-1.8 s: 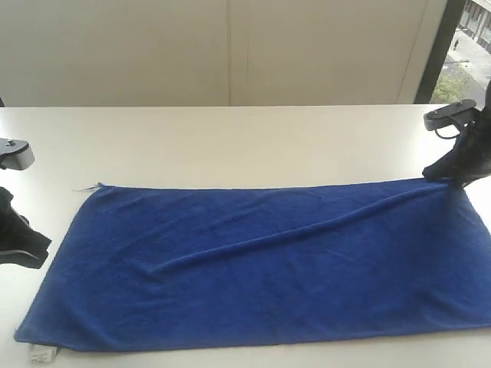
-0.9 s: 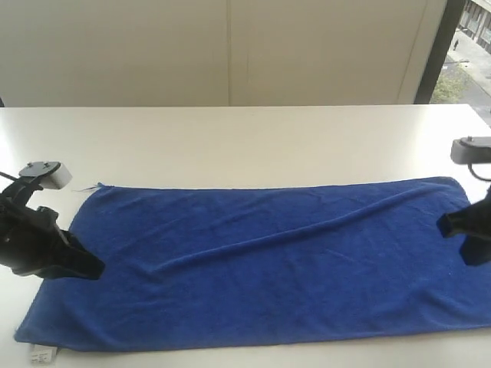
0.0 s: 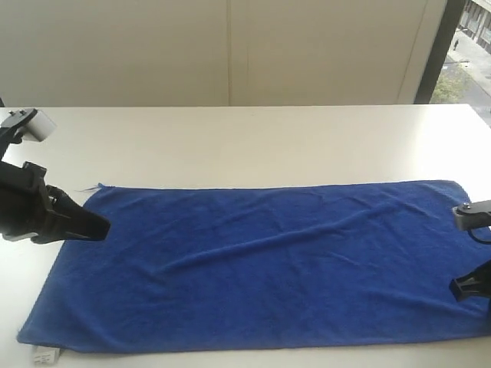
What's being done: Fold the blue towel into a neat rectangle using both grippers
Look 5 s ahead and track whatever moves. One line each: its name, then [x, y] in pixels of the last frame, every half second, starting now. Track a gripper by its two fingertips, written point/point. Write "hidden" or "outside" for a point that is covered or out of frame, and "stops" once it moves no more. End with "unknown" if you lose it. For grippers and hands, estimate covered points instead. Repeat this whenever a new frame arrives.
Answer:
blue towel: [267, 268] [267, 269] [267, 270] [267, 271] [267, 271] [267, 271] [267, 271] [267, 271] [267, 271] [267, 271] [229, 272]
robot's left gripper: [93, 198]/[95, 199] [89, 205]/[91, 206] [67, 273]/[69, 274] [46, 319]/[49, 320] [57, 230]/[60, 230] [51, 212]/[54, 213] [52, 204]/[54, 205] [52, 203]/[55, 204] [55, 200]/[58, 201] [57, 198]/[60, 199] [59, 200]/[62, 201]
robot's right gripper: outside outside outside [475, 226]/[475, 226] [473, 218]/[473, 218] [462, 225]/outside [474, 231]/outside [470, 245]/outside [489, 253]/outside [462, 223]/[466, 223] [333, 194]/[336, 192]

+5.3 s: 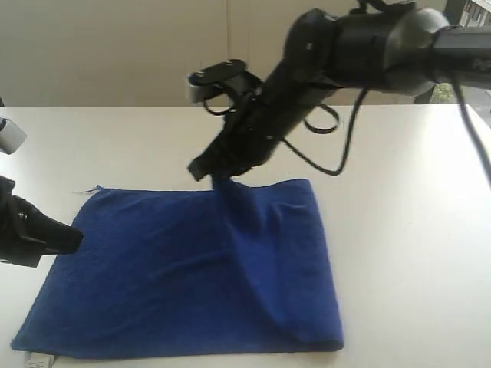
blue towel: [189, 273] [169, 274] [165, 274] [163, 274] [163, 274] [163, 274] [163, 274] [209, 274] [272, 287] stops
robot's left gripper: [59, 200]/[62, 201] [41, 187]/[44, 188] outside outside outside [23, 163]/[26, 164] [28, 163]/[31, 164] [35, 164]/[38, 164] [40, 167]/[43, 168] [69, 176]/[71, 177] [180, 120]/[181, 123]
robot's right gripper: [216, 177]/[220, 175] [90, 193]/[94, 191] [52, 206]/[92, 182] [214, 186]/[219, 179] [294, 217]/[294, 217] [238, 242]/[238, 242] [232, 264]/[232, 264] [285, 263]/[285, 263] [358, 295]/[358, 295] [343, 224]/[343, 224] [346, 233]/[347, 233]

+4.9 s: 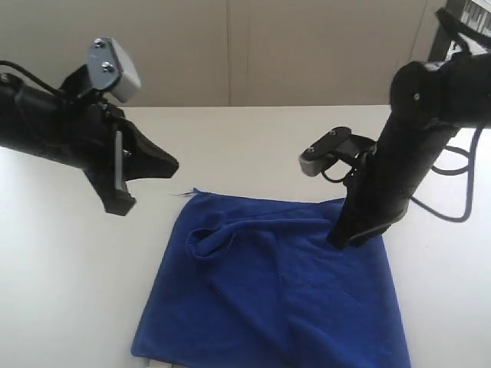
robot's left gripper: [157, 123]/[159, 125] [249, 167]/[250, 171] [252, 169]/[267, 199] [230, 187]/[244, 214] [235, 196]/[237, 199] [221, 175]/[222, 179] [193, 199]/[194, 203] [185, 156]/[209, 207] [239, 159]/[263, 184] [192, 85]/[220, 107] [53, 78]/[57, 80]
robot's right gripper: [351, 242]/[351, 242] [334, 245]/[334, 245] [332, 243]/[332, 243] [330, 251]/[330, 251] [330, 251]/[330, 251] [330, 251]/[330, 251] [330, 252]/[330, 251] [330, 252]/[330, 251] [330, 252]/[330, 251] [330, 254]/[330, 254] [331, 258]/[331, 258]

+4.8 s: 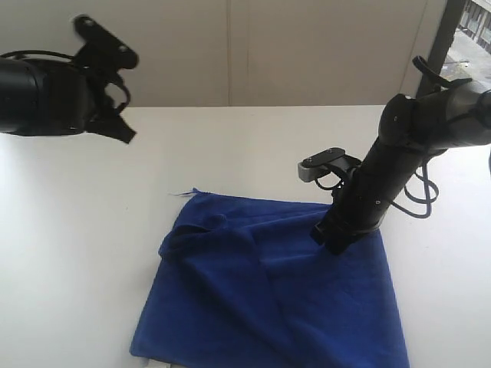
blue towel: [271, 286] [271, 286] [271, 286] [271, 286] [271, 286] [269, 288] [266, 290] [263, 293] [266, 292] stops
robot's left gripper: [37, 57]/[69, 71] [226, 102]/[229, 104] [181, 181]/[182, 183] [241, 170]/[250, 196] [250, 163]/[261, 189] [252, 192]/[254, 196] [247, 174]/[249, 178] [236, 194]/[237, 199] [233, 162]/[241, 199] [253, 177]/[264, 212] [255, 201]/[260, 221]

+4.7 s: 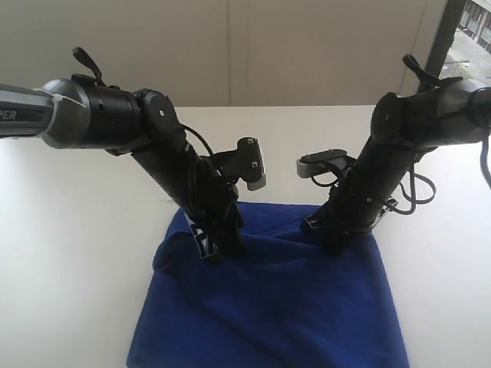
blue towel: [269, 291] [269, 291] [269, 291] [269, 291] [269, 291] [269, 291] [269, 291] [268, 290] [268, 288] [269, 290] [278, 288]
robot's left gripper: [257, 175]/[269, 209] [250, 212]/[253, 229] [242, 217]/[245, 235] [207, 271]/[205, 294] [227, 190]/[240, 221] [234, 178]/[252, 204] [222, 193]/[230, 204] [224, 156]/[226, 159] [225, 100]/[227, 102] [205, 150]/[207, 153] [198, 124]/[213, 143]
robot's right gripper: [334, 258]/[334, 258] [334, 258]/[334, 258] [334, 258]/[334, 258] [334, 257]/[334, 257] [334, 257]/[334, 257] [334, 257]/[334, 257] [334, 257]/[334, 257] [334, 257]/[334, 257] [334, 257]/[334, 257] [334, 257]/[334, 257] [343, 220]/[343, 220]

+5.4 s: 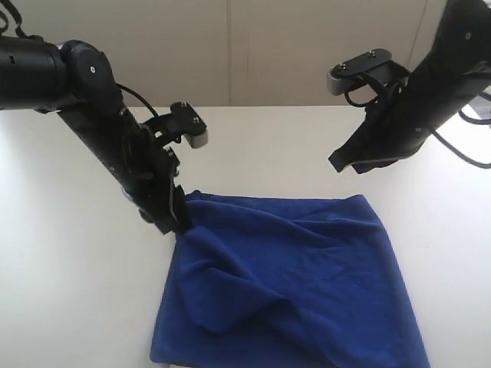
robot's left gripper: [193, 159]/[210, 182] [220, 250]/[220, 253] [214, 214]/[214, 217] [237, 247]/[233, 276] [242, 246]/[235, 282] [241, 253]/[234, 287] [241, 249]/[234, 283] [237, 268]/[236, 273] [210, 271]/[209, 275] [198, 278]/[196, 283] [191, 285]/[189, 289]
robot's right gripper: [356, 167]/[356, 167] [379, 220]/[379, 220] [374, 212]/[374, 212] [363, 247]/[363, 247] [356, 269]/[356, 269] [357, 288]/[357, 288] [355, 288]/[355, 288] stops

